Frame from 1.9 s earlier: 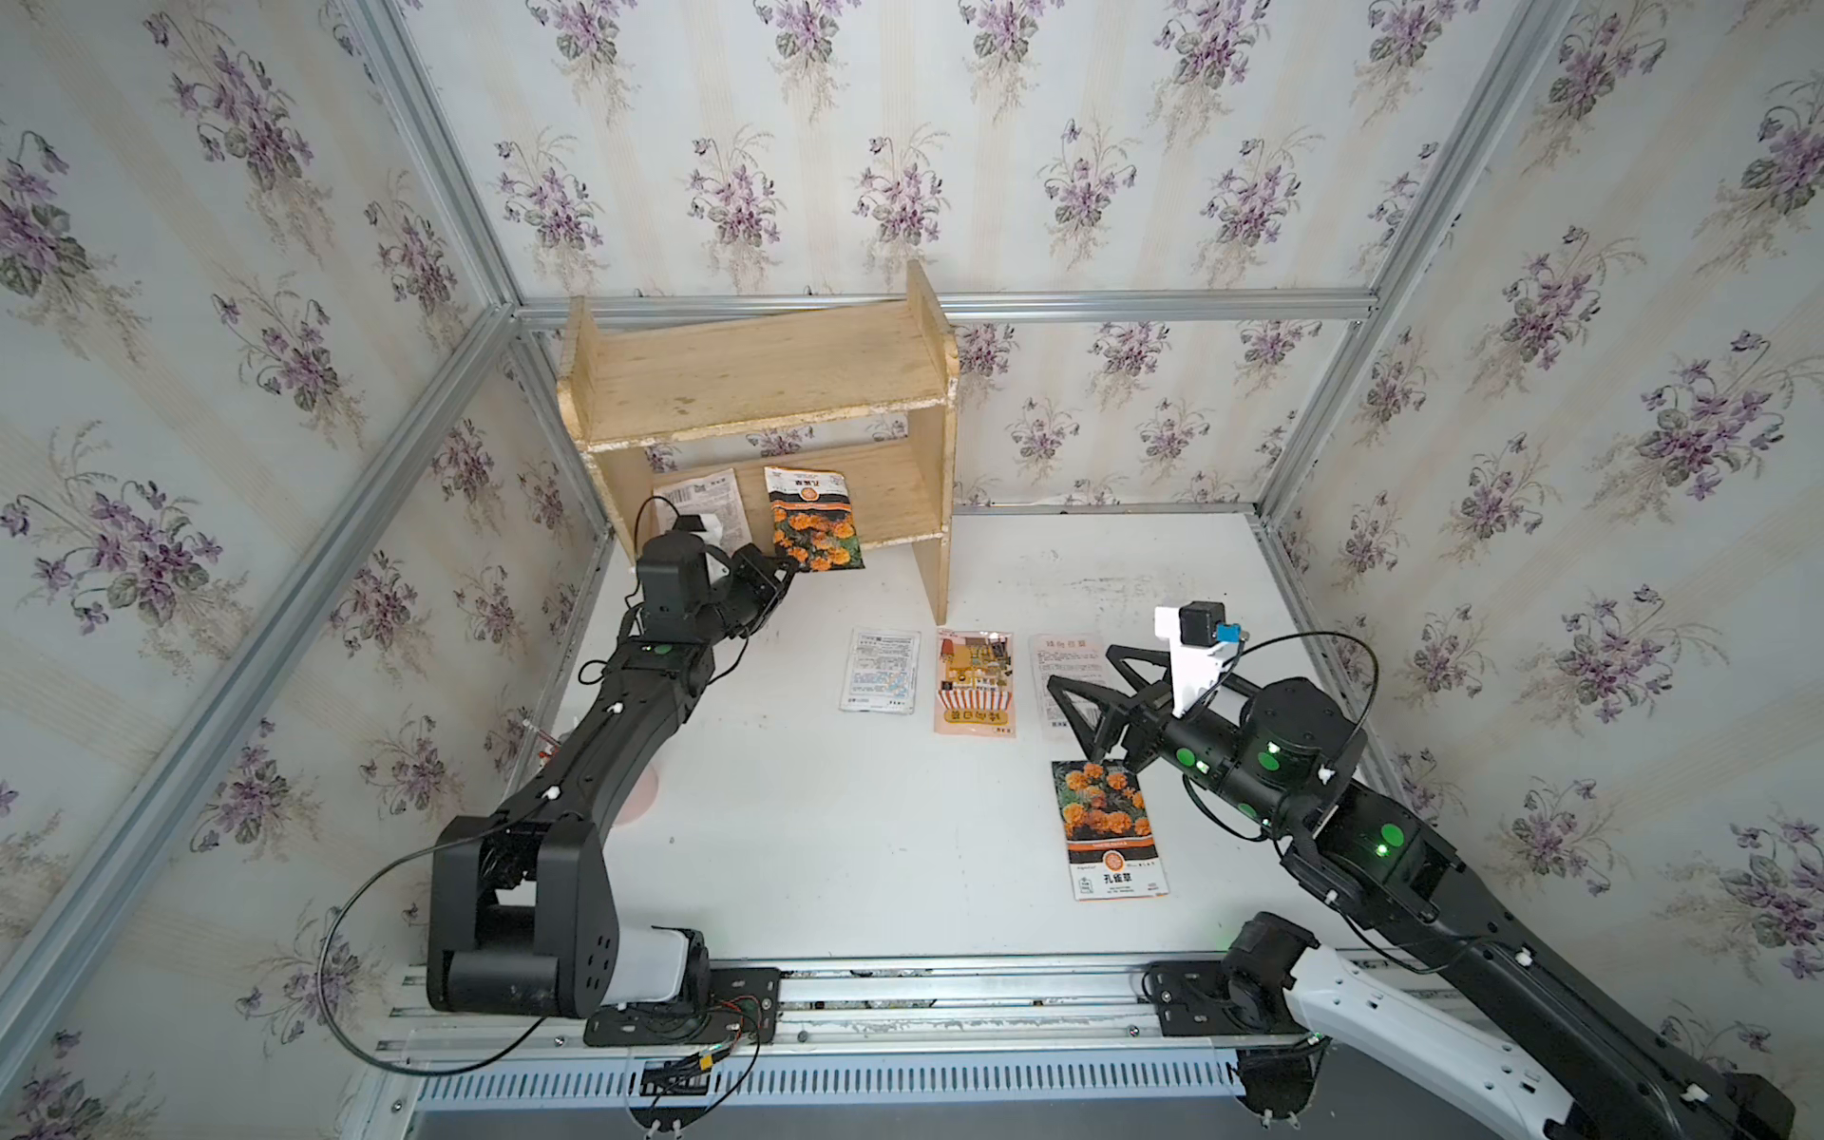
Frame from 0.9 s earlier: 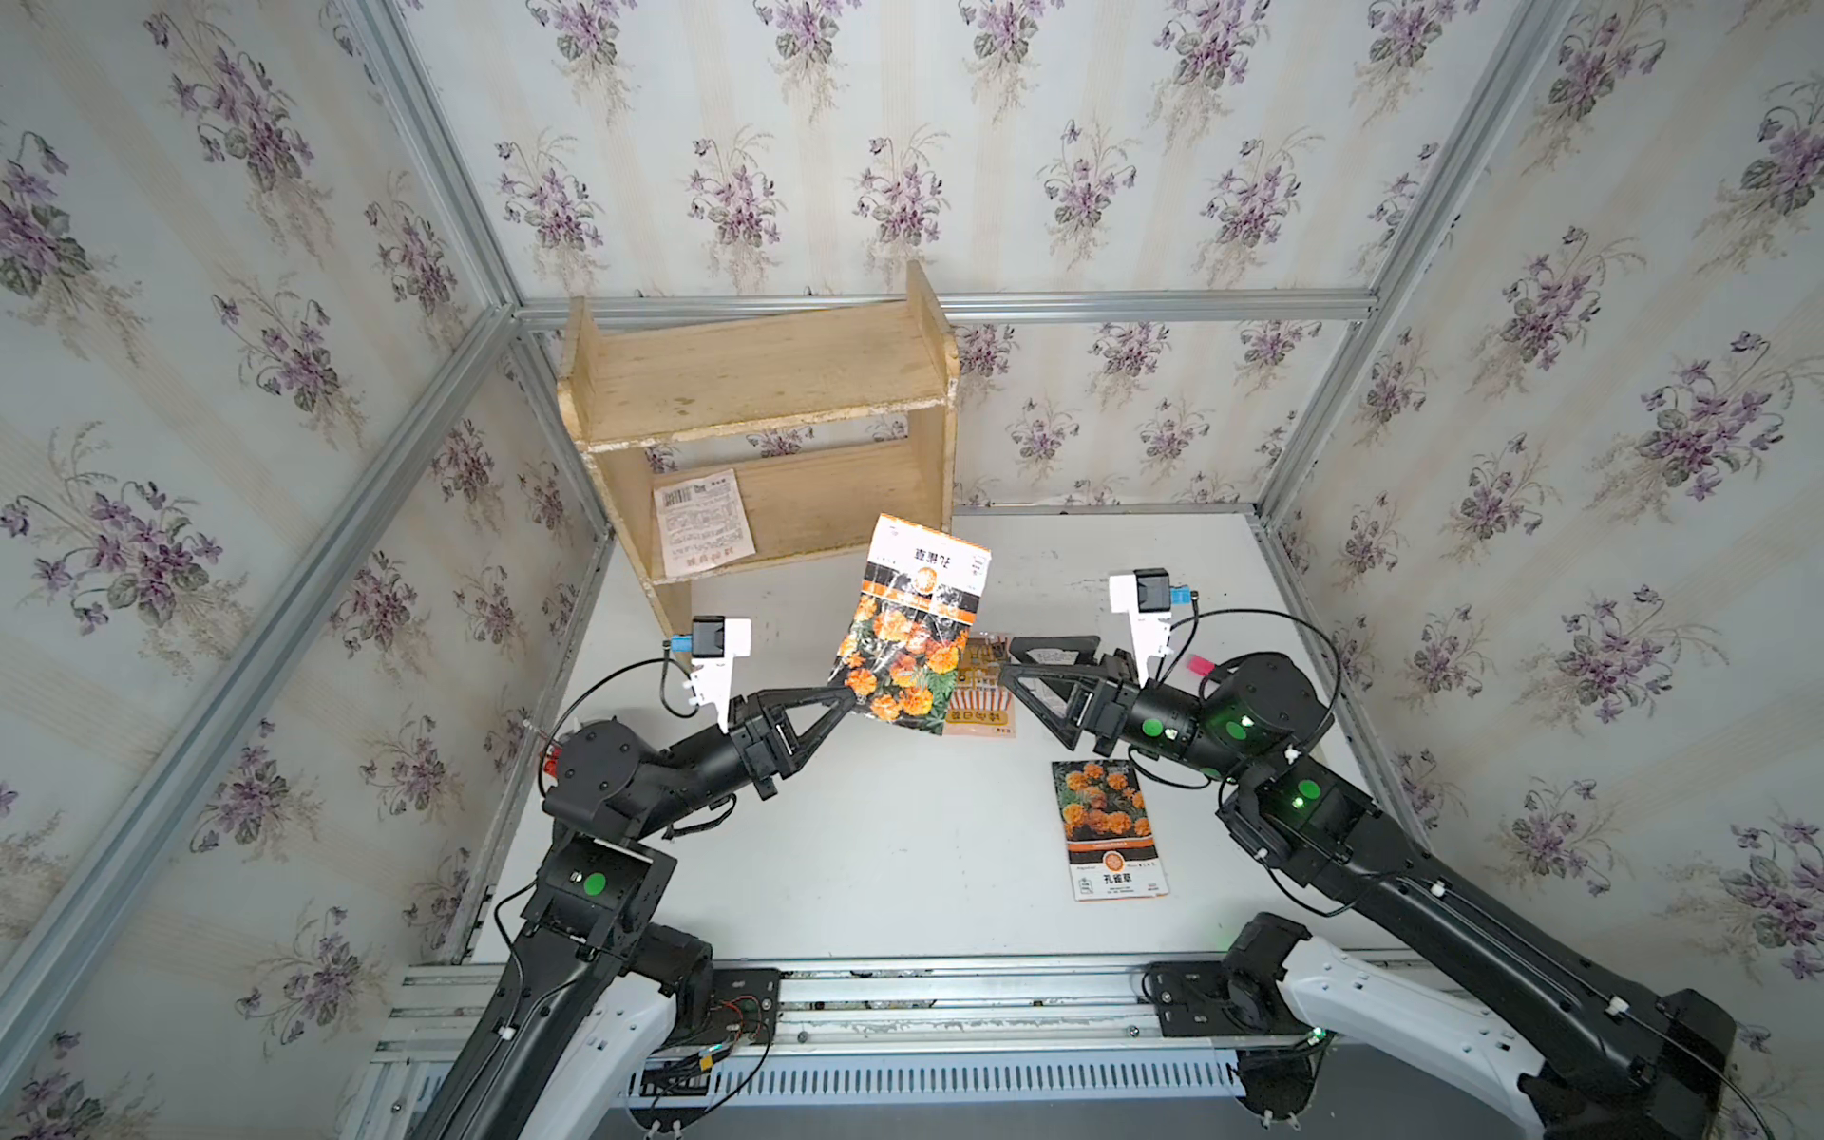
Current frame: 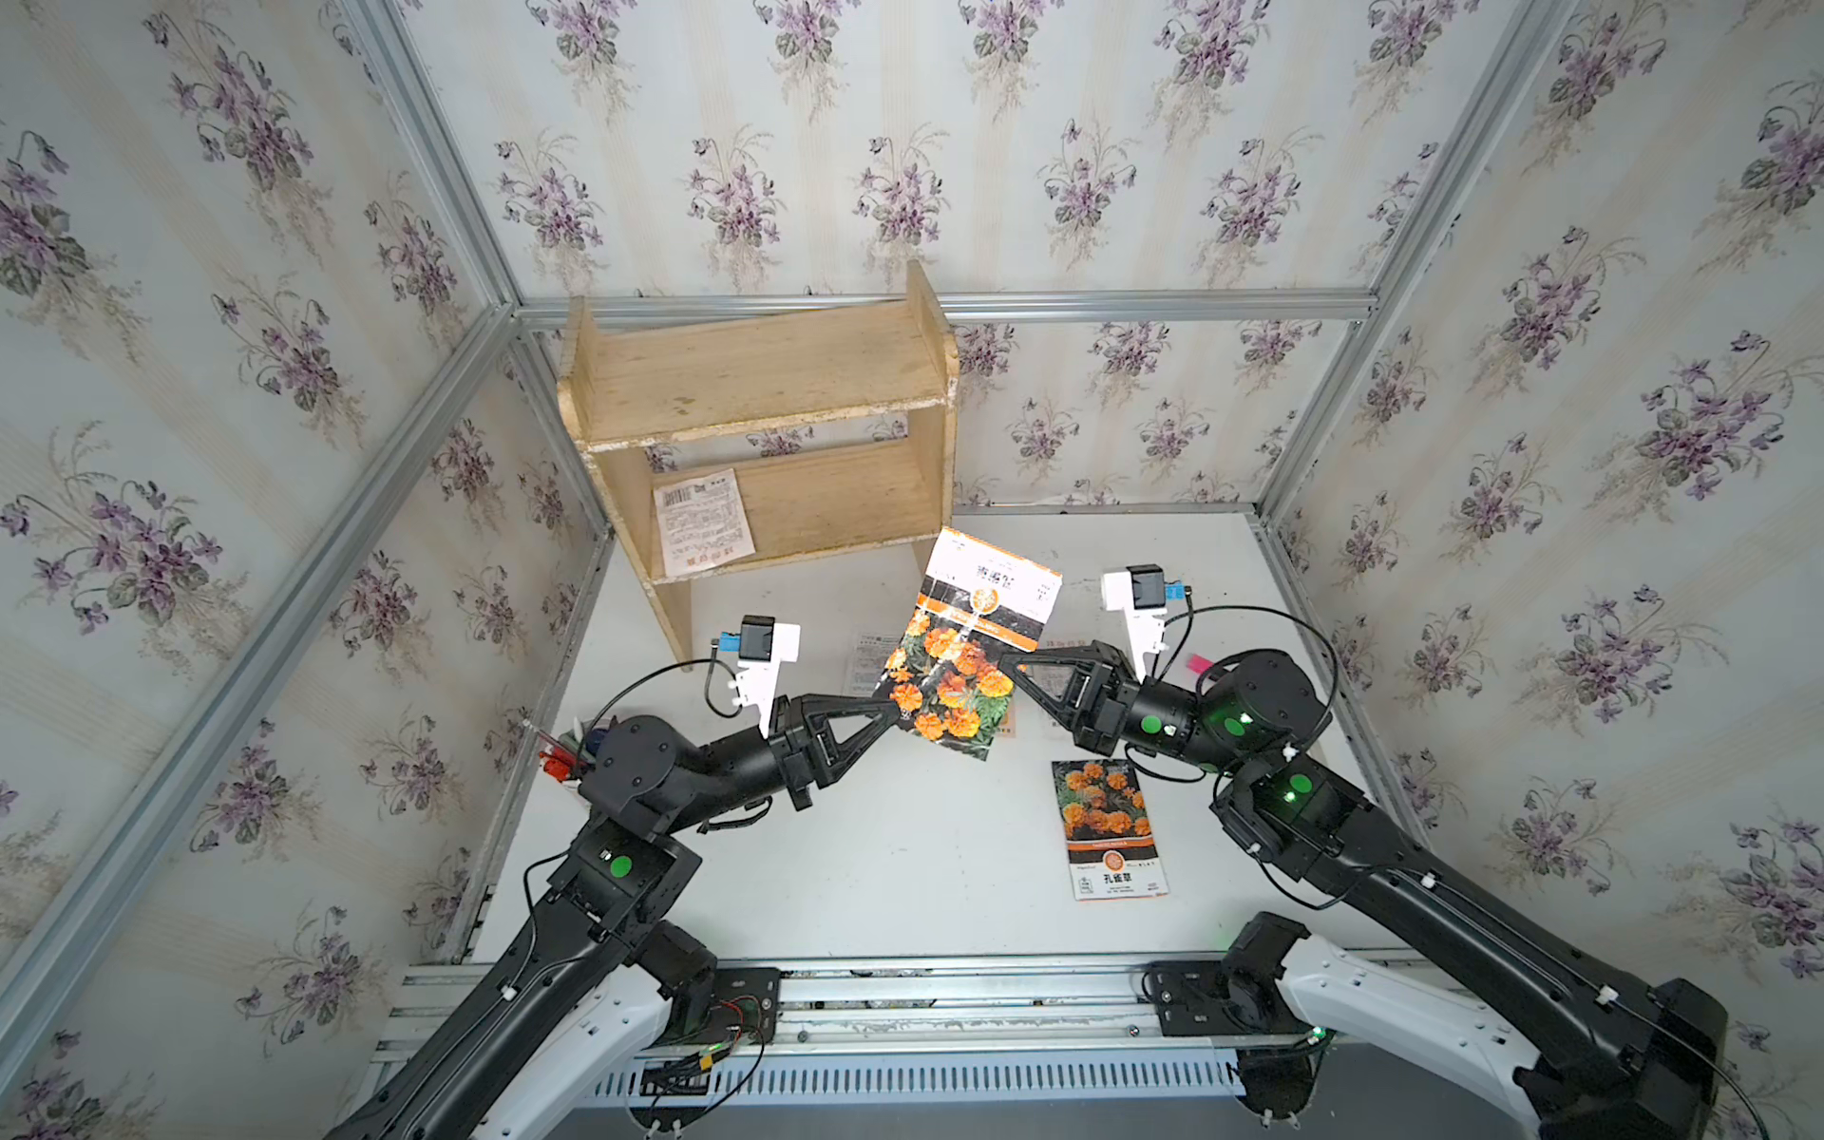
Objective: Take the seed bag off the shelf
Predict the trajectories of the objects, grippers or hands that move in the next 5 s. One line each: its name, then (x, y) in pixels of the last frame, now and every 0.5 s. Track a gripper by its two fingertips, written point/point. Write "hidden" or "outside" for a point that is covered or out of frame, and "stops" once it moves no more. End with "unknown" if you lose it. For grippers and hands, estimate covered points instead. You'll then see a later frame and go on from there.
orange marigold seed packet: (966, 644) (979, 692) (996, 802) (994, 835) stops
robot's left gripper: (898, 707)/(898, 708) (843, 682)/(891, 707) (797, 724)/(862, 749) (789, 733)/(854, 761) (788, 743)/(854, 770) (780, 739)/(848, 764) (750, 712)/(830, 718) (747, 627)/(829, 627) (727, 571)/(805, 566) (702, 540)/(778, 535) (672, 532)/(746, 524)
robot's right gripper: (1001, 661)/(1002, 660) (1008, 685)/(1009, 684) (1017, 812)/(1019, 811) (1014, 841)/(1016, 840) (1014, 830)/(1017, 830) (1014, 814)/(1038, 811) (1008, 781)/(1049, 763) (1018, 738)/(1066, 705) (1039, 704)/(1091, 665) (1055, 700)/(1110, 661) (1054, 698)/(1109, 660)

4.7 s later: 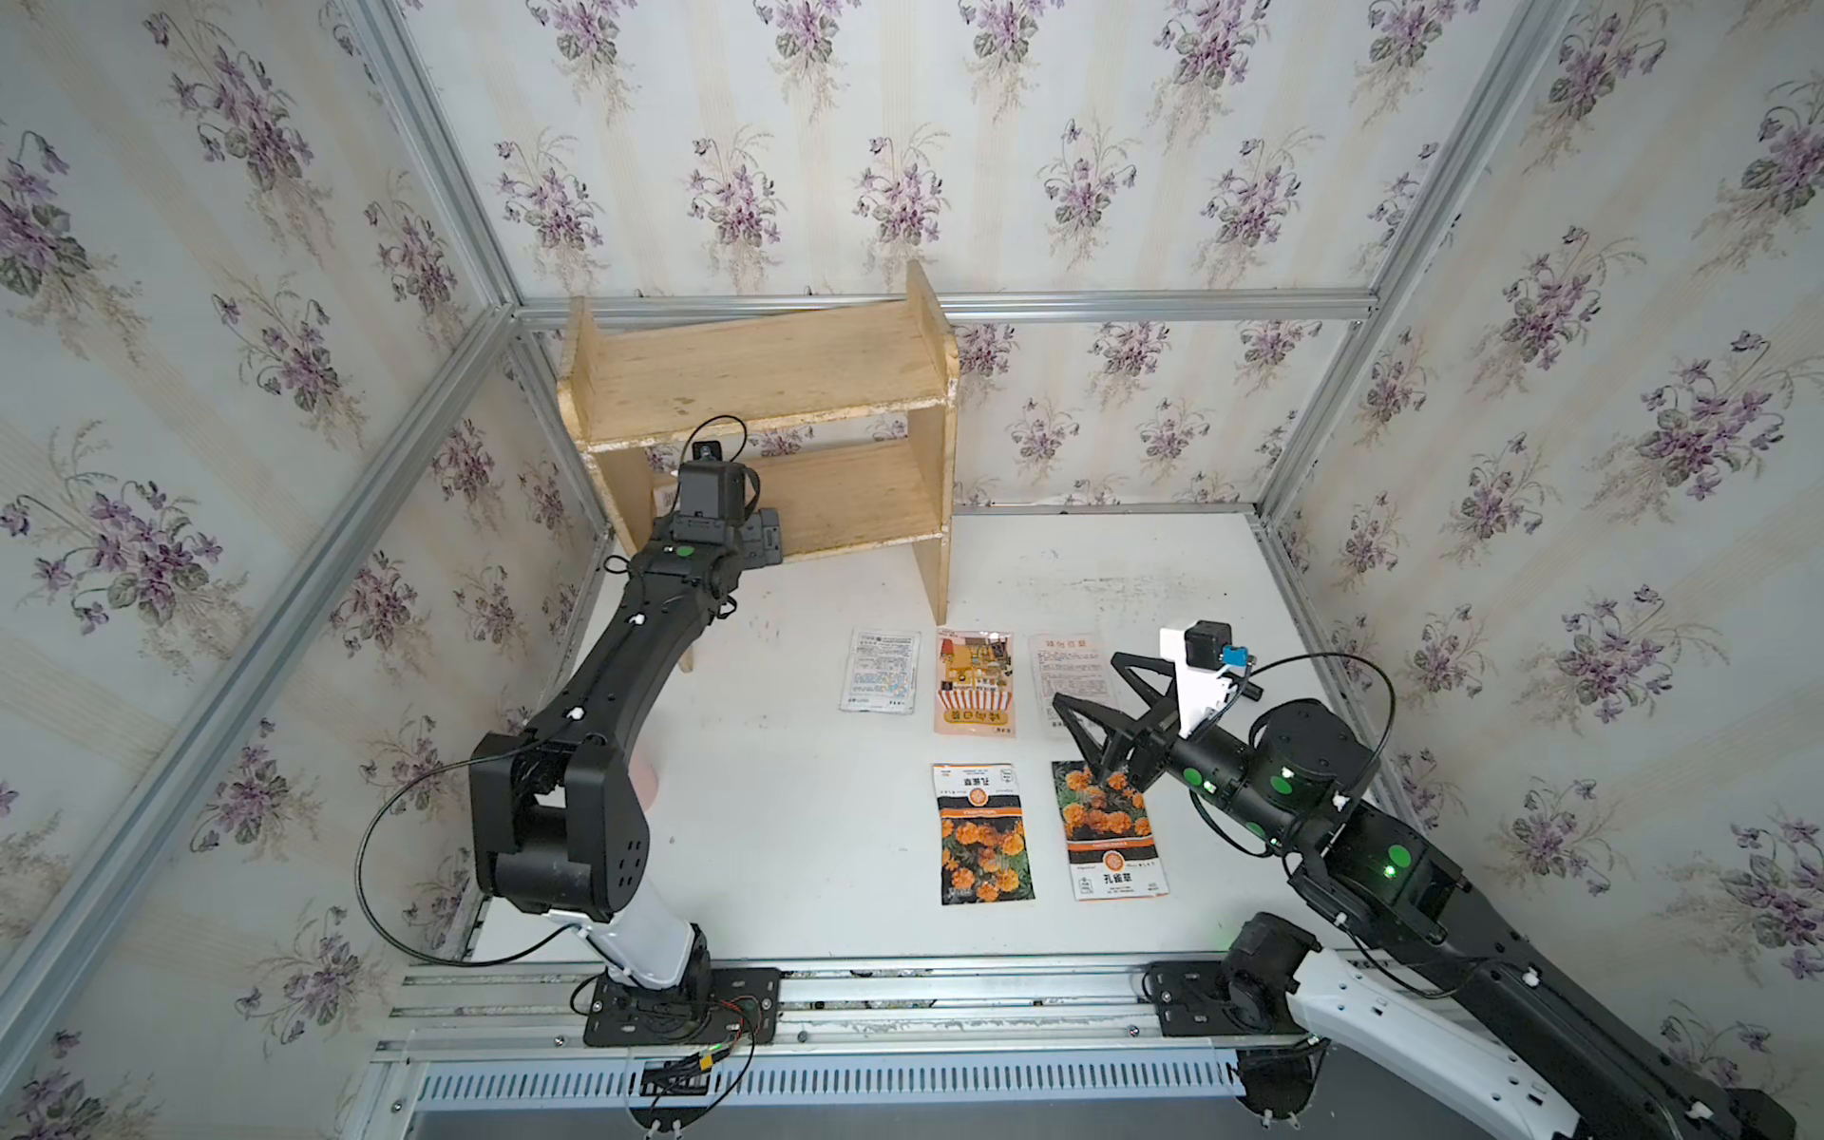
white printed seed packet: (704, 524) (704, 524) (715, 528) (724, 531) (730, 532) (733, 533) (733, 533) (733, 530) (734, 528) (754, 535) (830, 571)
robot's left gripper: (683, 534)/(759, 527) (678, 539)/(752, 530) (712, 556)/(784, 543) (714, 548)/(790, 533) (704, 590)/(783, 569) (686, 647)/(739, 602) (696, 612)/(729, 564) (714, 586)/(727, 561) (721, 578)/(724, 571) (735, 585)/(736, 583) (792, 630)/(793, 630)
robot's right gripper: (1057, 698)/(1112, 660) (1052, 700)/(1108, 662) (1056, 702)/(1110, 664) (1058, 703)/(1112, 667) (1055, 706)/(1106, 668) (1050, 718)/(1096, 669) (1052, 718)/(1099, 670) (1053, 714)/(1101, 668) (1052, 716)/(1100, 670) (1043, 726)/(1086, 682) (1002, 711)/(1032, 685)

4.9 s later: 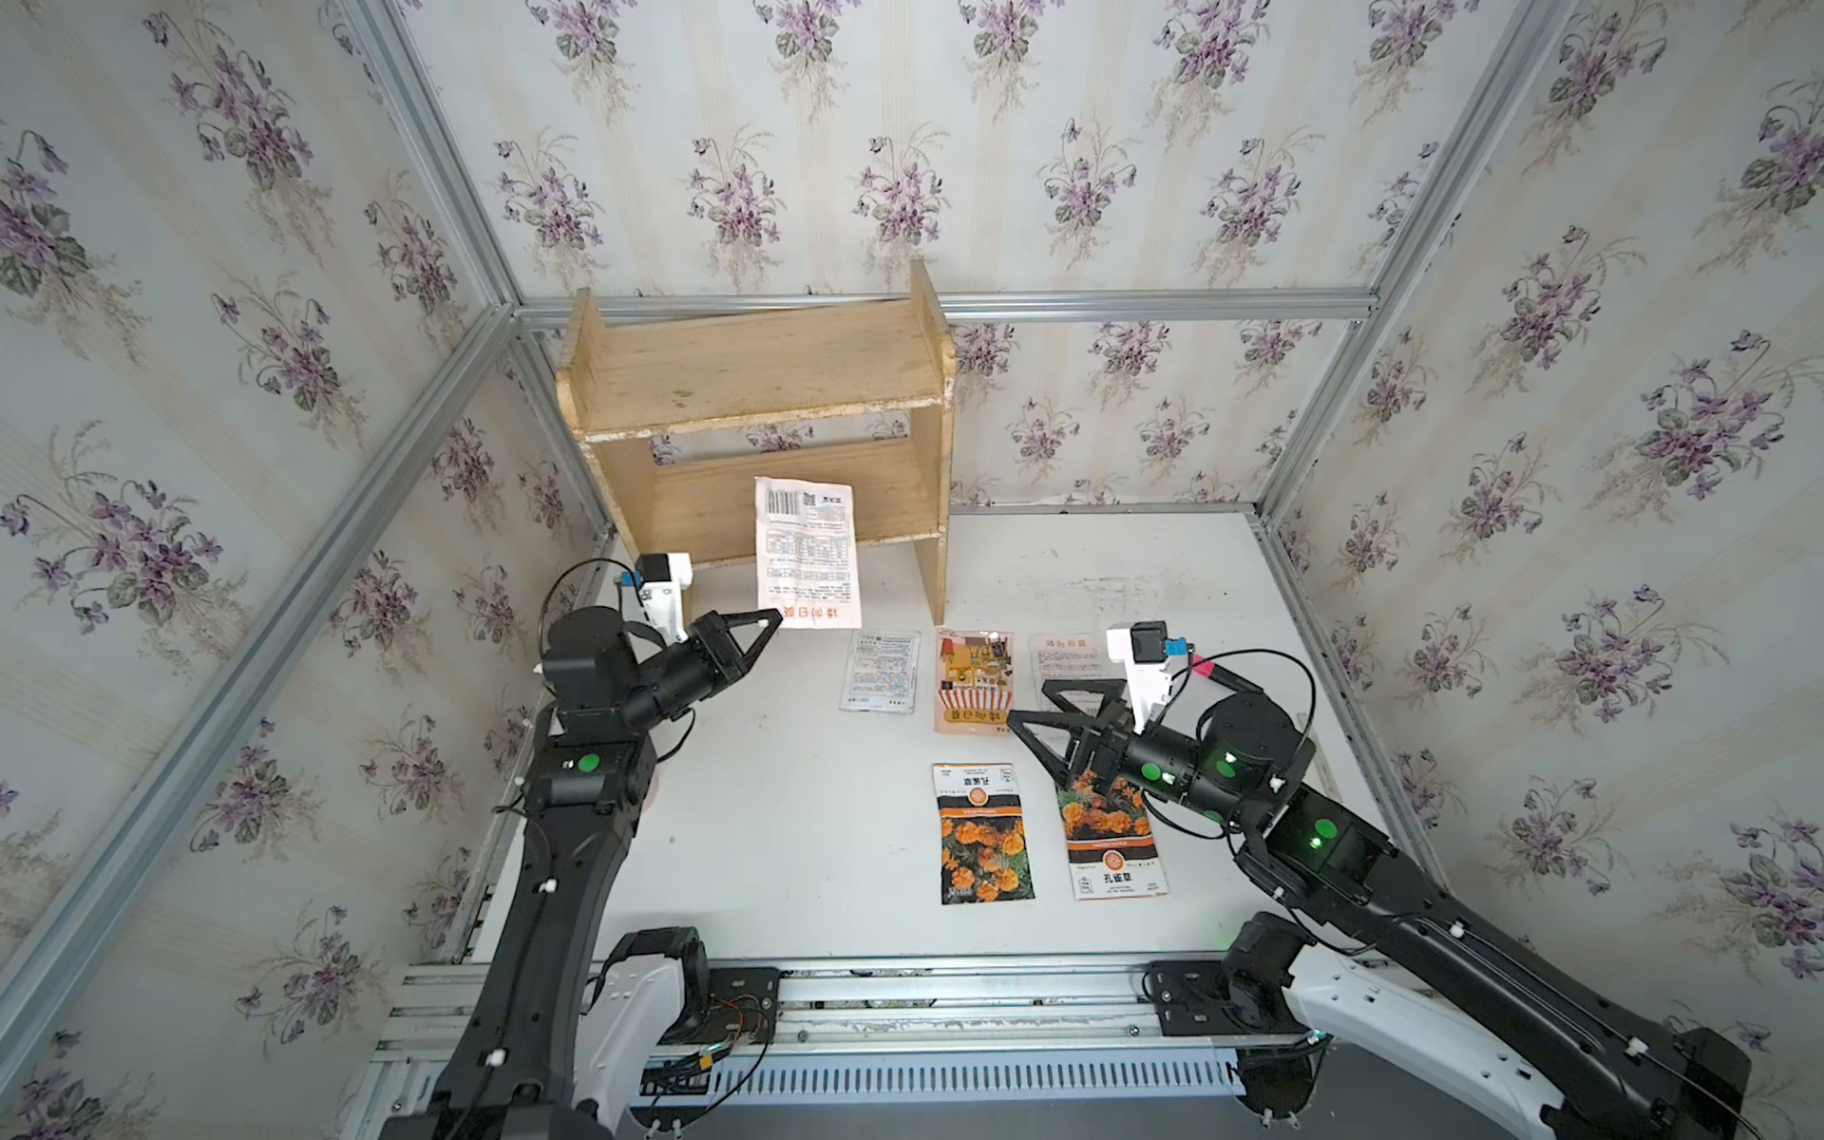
white printed seed packet: (807, 553) (924, 644) (951, 657) (959, 685) (932, 756) (892, 797) (874, 808) stops
robot's left gripper: (777, 617)/(778, 616) (861, 711)/(861, 712) (888, 726)/(888, 727) (834, 696)/(885, 726) (770, 736)/(833, 785) (755, 779)/(811, 848) (763, 780)/(819, 842) (772, 777)/(828, 834) (772, 771)/(830, 825) (760, 742)/(828, 780) (752, 697)/(828, 721)
robot's right gripper: (1010, 717)/(1043, 688) (986, 682)/(1000, 657) (992, 666)/(993, 664) (993, 677)/(994, 676) (966, 752)/(967, 751) (912, 785)/(914, 785) (889, 792)/(891, 792) (895, 807)/(905, 807) (907, 801)/(934, 796) (941, 795)/(993, 768) (1041, 715)/(1110, 700)

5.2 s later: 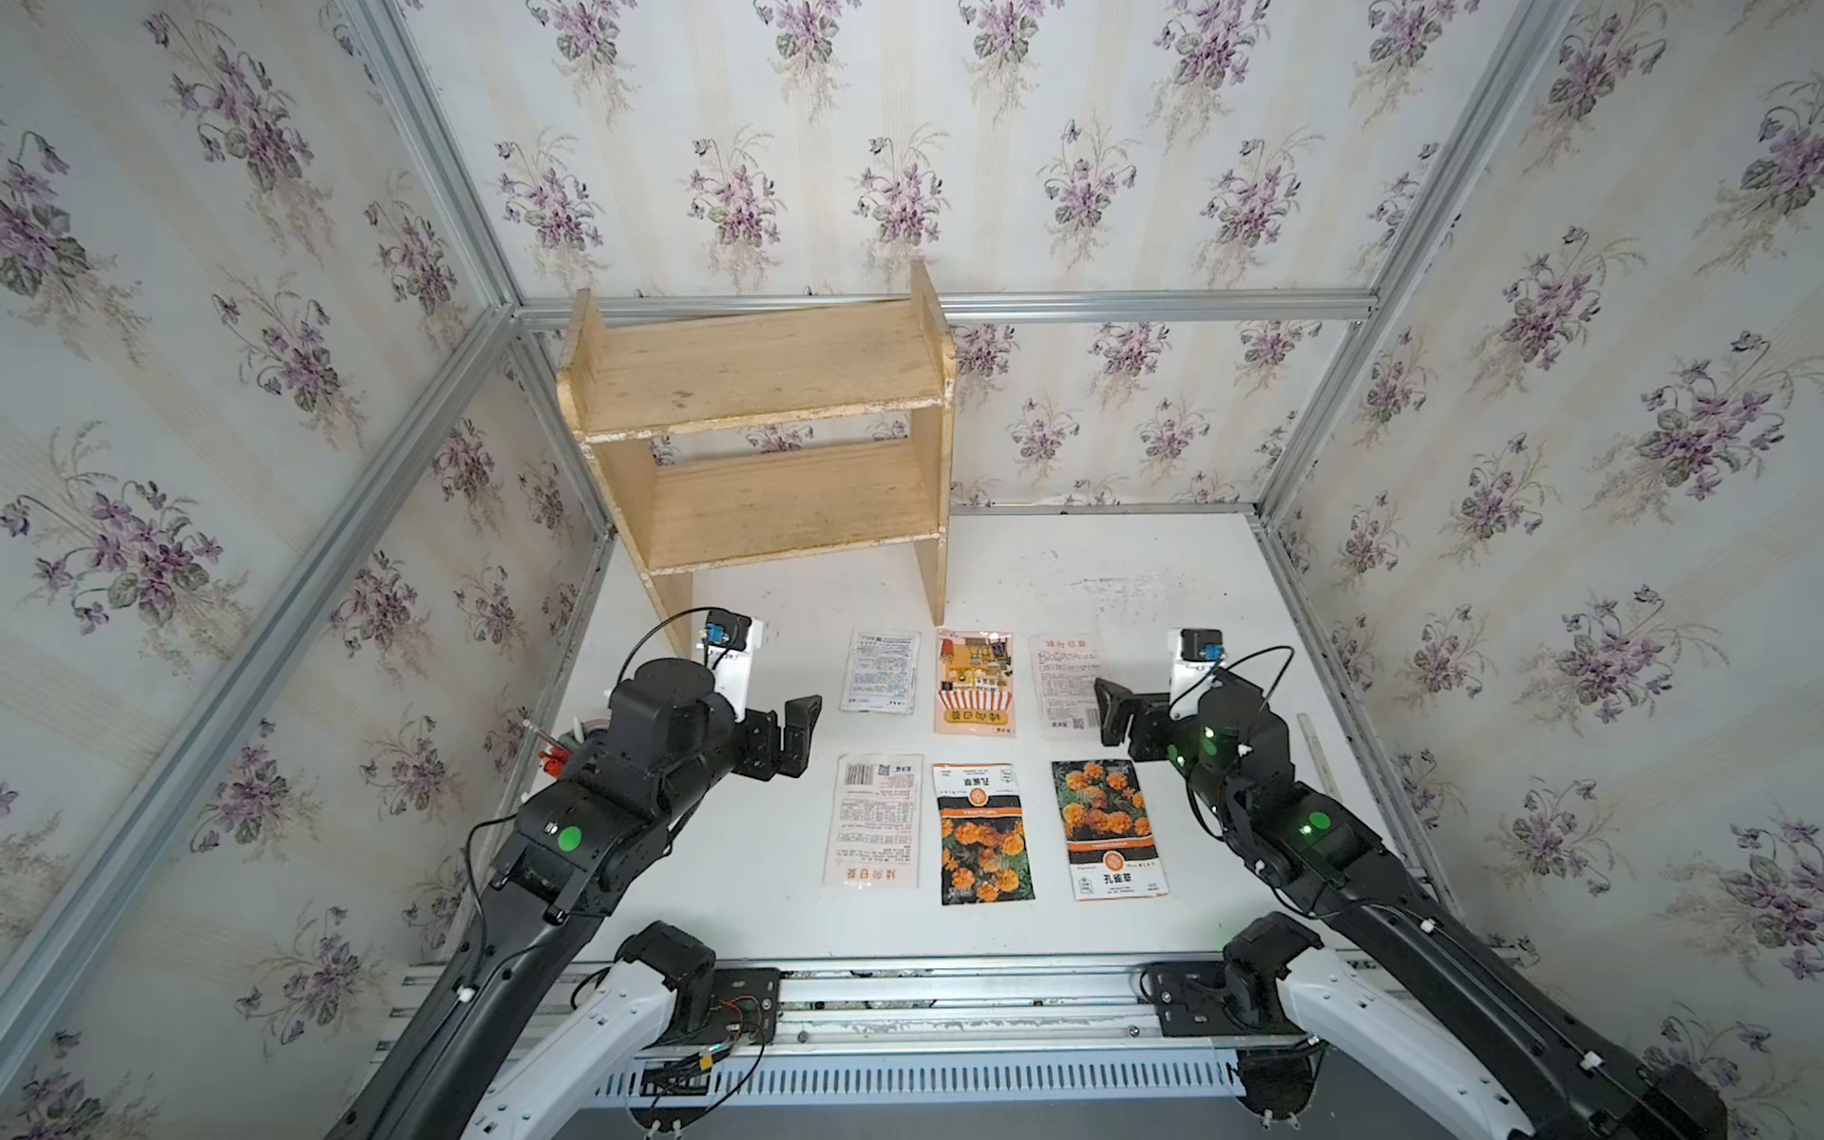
robot's left gripper: (737, 685)/(818, 703) (709, 668)/(791, 678) (677, 668)/(756, 673) (679, 671)/(753, 674) (695, 666)/(765, 672) stops
robot's right gripper: (1097, 683)/(1169, 680) (1155, 652)/(1231, 660) (1152, 650)/(1225, 656) (1146, 647)/(1218, 649) (1148, 653)/(1219, 654) (1152, 649)/(1223, 652) stops

